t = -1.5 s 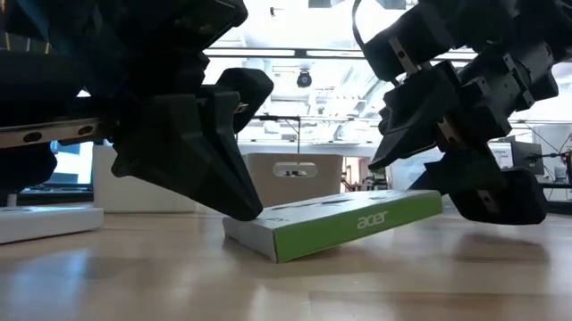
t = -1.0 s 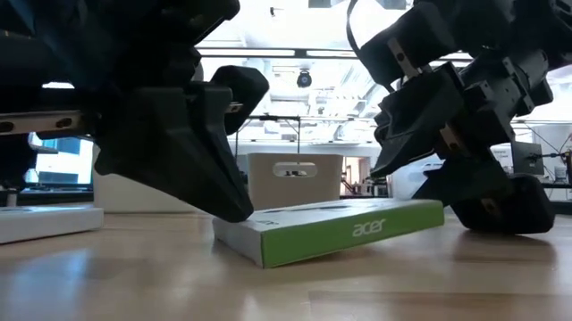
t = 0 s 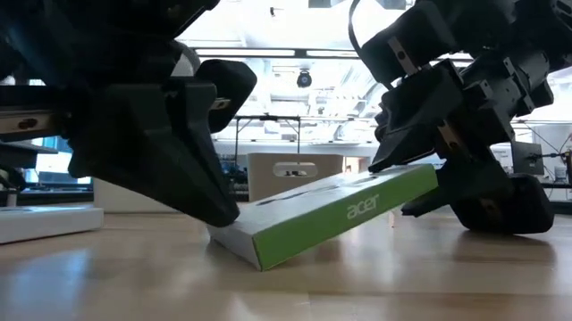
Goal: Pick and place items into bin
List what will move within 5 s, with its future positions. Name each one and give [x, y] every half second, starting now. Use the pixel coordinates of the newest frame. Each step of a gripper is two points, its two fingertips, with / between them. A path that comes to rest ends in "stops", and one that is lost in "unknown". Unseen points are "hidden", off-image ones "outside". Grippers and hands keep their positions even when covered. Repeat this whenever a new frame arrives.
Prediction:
green and white Acer box: [322, 214] [313, 198] [304, 183] [302, 184] [300, 185] [299, 185] [302, 168] [306, 150] [339, 99] [342, 92] [338, 97]
robot's left gripper: [200, 204]/[200, 204] [192, 211]/[191, 211] [204, 207]/[204, 207] [214, 207]/[214, 207] [248, 111]/[248, 111] [246, 115]/[246, 115] [246, 114]/[246, 114] [247, 109]/[246, 109] [241, 80]/[241, 80] [198, 87]/[198, 87] [200, 96]/[199, 96]
robot's right gripper: [375, 169]/[400, 211] [355, 150]/[368, 177] [351, 132]/[361, 156] [342, 142]/[347, 153] [338, 143]/[343, 154] [338, 142]/[343, 155] [337, 142]/[342, 153] [342, 113]/[346, 123] [365, 76]/[368, 84] [365, 72]/[369, 77] [348, 86]/[352, 92]

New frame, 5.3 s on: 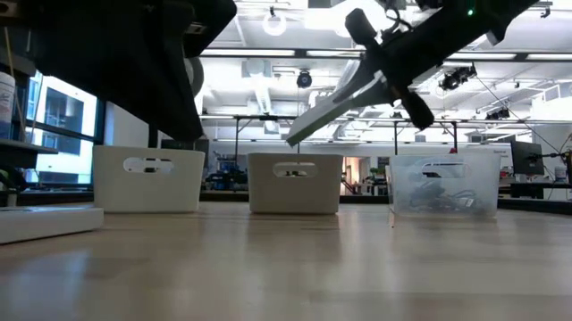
green and white Acer box: [328, 110] [312, 119] [293, 143] [298, 149] [299, 155] hidden hidden hidden hidden hidden hidden
flat white box: [18, 224] [18, 224] [18, 224] [18, 224] [18, 224] [18, 224] [18, 224] [18, 224] [19, 222] [26, 218] [37, 226]
robot's left gripper: [197, 92]/[197, 92] [187, 93]/[187, 94] [178, 97]/[178, 97] [180, 98]/[180, 98] [180, 98]/[180, 98] [180, 98]/[180, 98] [178, 53]/[178, 53] [42, 79]/[42, 79] outside outside outside
robot's right gripper: [336, 103]/[339, 107] [317, 111]/[320, 116] [301, 125]/[306, 129] [302, 133]/[307, 137] [300, 132]/[309, 138] [293, 122]/[303, 129] [276, 93]/[286, 102] [265, 47]/[273, 63] outside/[295, 12] outside outside/[329, 9]

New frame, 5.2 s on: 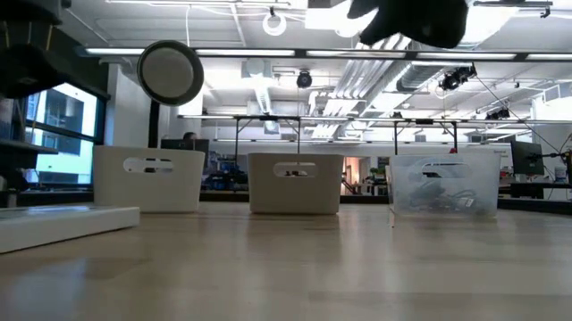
flat white box: [38, 226] [42, 227] [82, 226] [145, 225] [166, 226] [192, 226] [232, 224] [247, 223] stops
robot's left gripper: outside outside outside [138, 167]/[138, 167] [85, 176]/[85, 176] [104, 203]/[104, 203] [177, 193]/[177, 193] [187, 194]/[187, 194] [182, 196]/[182, 196] [175, 199]/[175, 199] [171, 201]/[171, 201]
robot's right gripper: [349, 15]/[356, 38] [348, 25]/[357, 49] [348, 25]/[356, 49] [403, 88]/[415, 106] [422, 97]/[435, 115] [408, 93]/[421, 111] [395, 109]/[411, 130] [354, 100]/[375, 126] outside/[279, 33] [252, 115]/[271, 139] [347, 84]/[356, 102]

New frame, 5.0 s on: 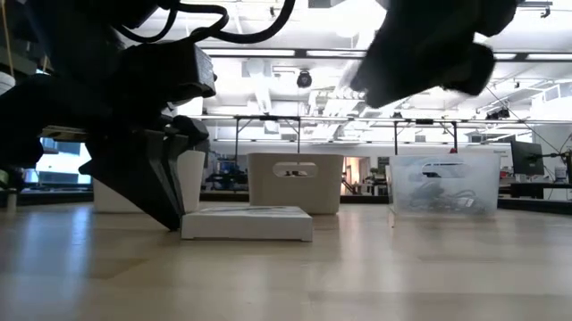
flat white box: [247, 223] [247, 223] [247, 223] [247, 223] [247, 223] [247, 223] [247, 223] [247, 223] [262, 223] [263, 223] [269, 223]
robot's left gripper: [171, 201]/[171, 201] [173, 200]/[173, 200] [180, 197]/[180, 197] [184, 194]/[184, 194] [189, 192]/[189, 192] [189, 192]/[189, 192] [187, 192]/[187, 192] [190, 191]/[190, 191] [204, 183]/[204, 183] [211, 174]/[211, 174] [206, 189]/[206, 189]
robot's right gripper: [347, 84]/[356, 102] [365, 11]/[366, 21] outside [381, 47]/[381, 49] [364, 107]/[365, 111] [329, 125]/[345, 157] [329, 141]/[352, 175] [302, 163]/[323, 196] [295, 189]/[318, 220] [294, 198]/[319, 229] [288, 194]/[313, 225]

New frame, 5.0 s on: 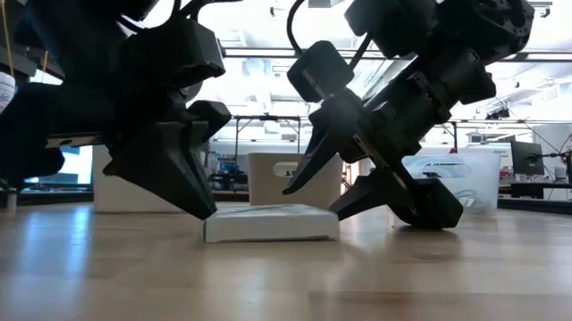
flat white box: [269, 223] [256, 225] [256, 225] [261, 225] [255, 219] [248, 212] [245, 206] [248, 203] [252, 202] stops
robot's left gripper: [206, 189]/[206, 189] [196, 196]/[196, 196] [215, 165]/[215, 165] [213, 186]/[213, 186] [189, 197]/[189, 197] [186, 198]/[186, 198] [189, 197]/[189, 197] [196, 189]/[196, 189] [240, 61]/[240, 61] [225, 51]/[225, 51] [206, 70]/[206, 70]
robot's right gripper: [288, 194]/[313, 225] [286, 190]/[312, 223] [288, 193]/[314, 225] [288, 194]/[314, 225] [288, 191]/[314, 223] [284, 183]/[311, 217] [268, 164]/[289, 197] [273, 176]/[278, 183] [274, 177]/[279, 184] [277, 181]/[282, 189] [277, 182]/[283, 191]

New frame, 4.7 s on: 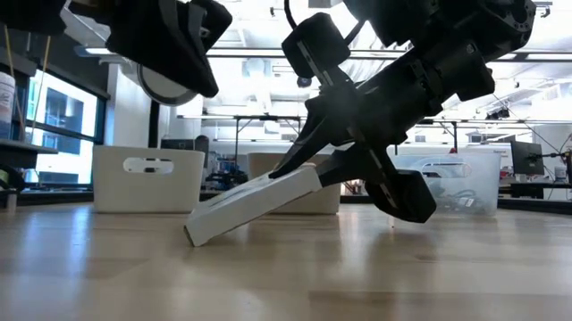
flat white box: [253, 203] [254, 205] [255, 206] [247, 189] [232, 160] [261, 136] [290, 112] [319, 88] [306, 136] [293, 150] hidden
robot's left gripper: [216, 60]/[216, 60] [204, 72]/[204, 72] [203, 72]/[203, 72] [197, 78]/[197, 78] [168, 104]/[168, 104] [68, 127]/[68, 127] [14, 128]/[14, 128] [55, 106]/[55, 106] [67, 91]/[67, 91] stops
robot's right gripper: [277, 181]/[284, 193] [277, 182]/[286, 195] [276, 181]/[284, 192] [271, 173]/[278, 183] [257, 141]/[263, 153] [251, 51]/[254, 64] [296, 36]/[299, 45] [318, 81]/[322, 86] [313, 128]/[317, 132] [302, 134]/[307, 141] [299, 125]/[309, 138]

